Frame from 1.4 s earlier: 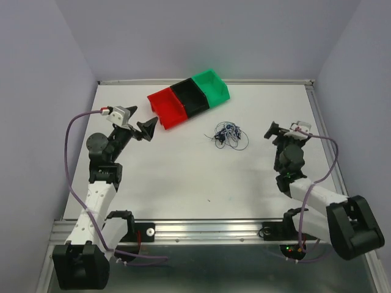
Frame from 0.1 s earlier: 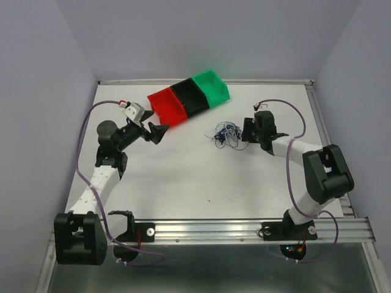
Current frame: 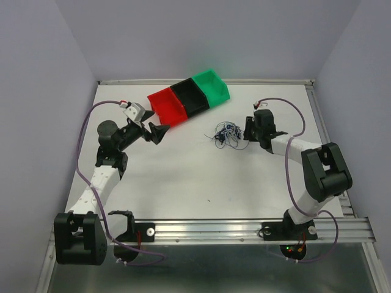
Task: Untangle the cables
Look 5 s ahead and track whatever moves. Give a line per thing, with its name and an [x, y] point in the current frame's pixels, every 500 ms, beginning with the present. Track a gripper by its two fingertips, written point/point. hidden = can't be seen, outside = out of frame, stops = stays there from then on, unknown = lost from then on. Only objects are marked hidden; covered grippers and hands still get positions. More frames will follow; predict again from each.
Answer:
tangle of blue and black cables: [227, 134] [227, 134] [227, 134] [226, 134] [224, 131] [221, 128] [214, 131] [211, 132] [213, 135] [218, 124] [221, 115]
thin white cable: [229, 133] [229, 133] [229, 133] [228, 132] [226, 130] [224, 126] [216, 130] [213, 131] [216, 132] [222, 121] [228, 113]
thin white cable: [229, 134] [229, 134] [229, 134] [228, 133] [227, 131] [225, 127] [217, 131] [214, 132] [218, 133] [224, 123] [230, 114]
robot's left gripper: [155, 112]/[170, 125] [180, 104]/[193, 119] [203, 116]/[213, 129] [214, 123]/[222, 136] [216, 130]/[219, 134] [212, 129]/[212, 129] [207, 125]/[207, 125] [206, 129]/[206, 129] [209, 132]/[209, 132] [201, 117]/[201, 117] [182, 105]/[182, 105]
robot's right gripper: [245, 133]/[251, 133] [248, 125]/[248, 125] [239, 128]/[250, 129] [231, 139]/[240, 139] [235, 131]/[235, 131] [249, 122]/[249, 122] [238, 123]/[250, 123] [221, 141]/[230, 135] [222, 136]/[223, 136] [240, 122]/[240, 122] [277, 117]/[277, 117]

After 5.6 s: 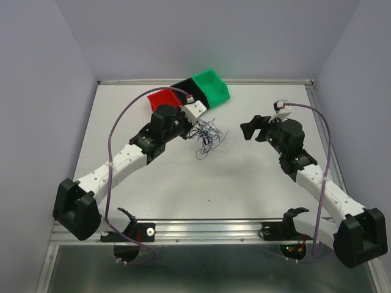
tangle of blue and black cables: [206, 136] [211, 144] [216, 141] [216, 142] [221, 142] [220, 145] [217, 140] [207, 126] [199, 122] [199, 131] [211, 147]
thin white cable: [207, 133] [213, 139] [218, 136] [220, 136] [223, 134] [223, 137] [224, 135] [230, 124] [241, 123] [211, 132] [215, 145]
thin white cable: [208, 134] [214, 140] [219, 137] [221, 138] [224, 137] [225, 139] [226, 136] [234, 125] [247, 125] [214, 134] [217, 148]
robot's left gripper: [195, 121]/[195, 121] [201, 127]/[201, 127] [200, 124]/[201, 124] [189, 118]/[200, 129] [204, 132]/[209, 143] [212, 137]/[216, 147] [214, 135]/[214, 135] [191, 117]/[191, 117] [181, 112]/[181, 112] [191, 119]/[191, 119] [205, 132]/[205, 132]
robot's right gripper: [241, 125]/[257, 122] [216, 145]/[228, 135] [218, 139]/[218, 139] [226, 131]/[226, 131] [228, 130]/[228, 129] [224, 134]/[224, 133] [230, 130]/[230, 130] [285, 125]/[285, 125] [327, 136]/[327, 136] [266, 124]/[287, 128] [224, 139]/[239, 128]

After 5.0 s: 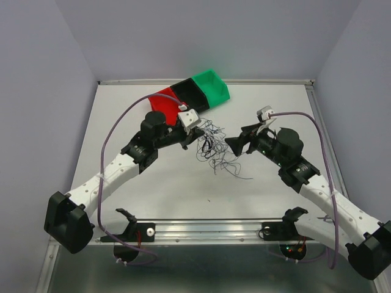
tangle of blue and black cables: [211, 147] [213, 153] [213, 155] [219, 160] [226, 170] [228, 170] [231, 170] [230, 172] [226, 174] [222, 175] [221, 172]
thin white cable: [215, 145] [216, 149] [216, 150] [223, 150] [230, 151] [230, 145] [230, 139] [228, 134] [238, 108] [285, 50] [287, 99]
thin white cable: [217, 148] [218, 151] [218, 152] [225, 153] [232, 154] [232, 148] [232, 143] [230, 138] [240, 113] [285, 61] [289, 105]
robot's left gripper: [205, 132]/[205, 132] [207, 138]/[207, 138] [207, 138]/[207, 138] [202, 127]/[206, 133] [200, 130]/[208, 145] [208, 140]/[212, 158] [221, 143]/[225, 159] [225, 142]/[230, 161] [228, 146]/[233, 161] [226, 150]/[231, 164] [216, 132]/[224, 148]
robot's right gripper: [224, 139]/[239, 128] [211, 151]/[220, 136] [210, 150]/[211, 149] [233, 135]/[233, 135] [231, 136]/[231, 136] [229, 132]/[229, 132] [228, 121]/[228, 121] [224, 118]/[224, 118] [236, 88]/[236, 88] [308, 15]/[308, 15] [303, 69]/[303, 69]

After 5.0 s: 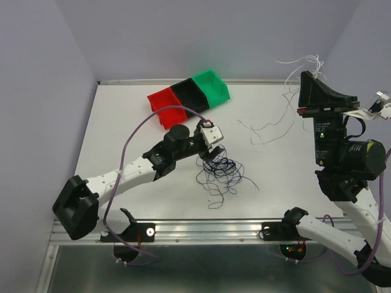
thin white cable: [287, 99] [282, 123] [240, 130] [227, 135] [224, 138] [221, 140] [218, 139] [210, 131] [201, 105] [178, 83] [167, 72]
thin white cable: [289, 105] [282, 129] [244, 136] [233, 142] [230, 145] [228, 146] [225, 147] [219, 149] [214, 150] [211, 148] [210, 147]
robot's left gripper: [216, 132]/[224, 148] [204, 127]/[215, 143] [194, 121]/[206, 138] [195, 124]/[202, 141] [199, 129]/[204, 144] [205, 130]/[209, 142] [212, 136]/[212, 136] [190, 113]/[190, 113] [181, 74]/[181, 74] [162, 21]/[162, 21] [150, 11]/[150, 11]
robot's right gripper: [303, 69]/[303, 69] [288, 103]/[288, 103] [236, 122]/[236, 122] [224, 131]/[224, 131] [219, 135]/[219, 135] [217, 138]/[217, 138] [215, 139]/[217, 137] [230, 125]/[238, 123] [211, 135]/[227, 124] [189, 131]/[202, 120] [191, 125]/[206, 115]

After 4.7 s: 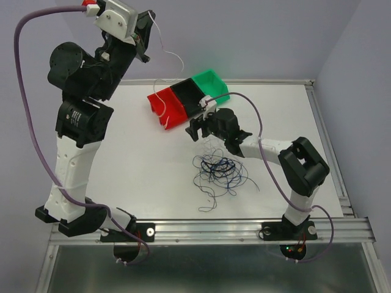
thin white cable: [165, 74] [169, 70] [172, 65] [170, 79] [160, 74] [154, 69] [151, 71] [159, 80] [162, 93] [165, 102] [169, 108]
robot's left gripper: [153, 11]/[153, 11] [155, 21]/[155, 21] [154, 29]/[154, 29] [152, 41]/[152, 41] [139, 41]/[139, 41] [131, 17]/[131, 17] [132, 17]/[132, 17] [141, 43]/[141, 43] [147, 57]/[147, 57] [155, 80]/[155, 80] [163, 98]/[163, 98]
robot's right gripper: [185, 130]/[198, 119] [201, 123]/[216, 115] [212, 126]/[230, 121] [214, 129]/[232, 124] stops

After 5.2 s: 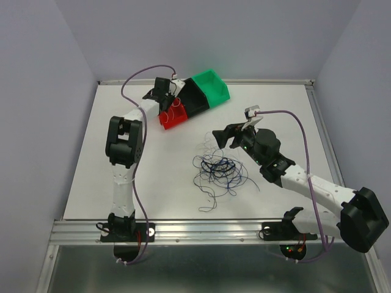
thin white cable: [210, 146] [210, 146] [210, 146] [210, 146] [210, 146] [212, 146] [213, 146] [211, 141] [194, 123] [186, 105] [180, 101]
robot's left gripper: [163, 105]/[163, 105] [160, 103]/[165, 106] [152, 87]/[163, 95] [160, 98]/[164, 101] [181, 107]/[190, 116] [206, 127]/[213, 136] [207, 138]/[212, 144] [205, 136]/[205, 136] [178, 93]/[178, 93] [161, 54]/[161, 54] [149, 36]/[149, 36]
robot's right gripper: [213, 130]/[230, 124] [213, 130]/[230, 124] [213, 130]/[230, 124] [213, 134]/[229, 129] [216, 141]/[232, 138] [231, 128]/[250, 127] [232, 128]/[250, 127] [232, 128]/[250, 127] [229, 129]/[247, 128] [226, 130]/[244, 128] [223, 132]/[241, 128]

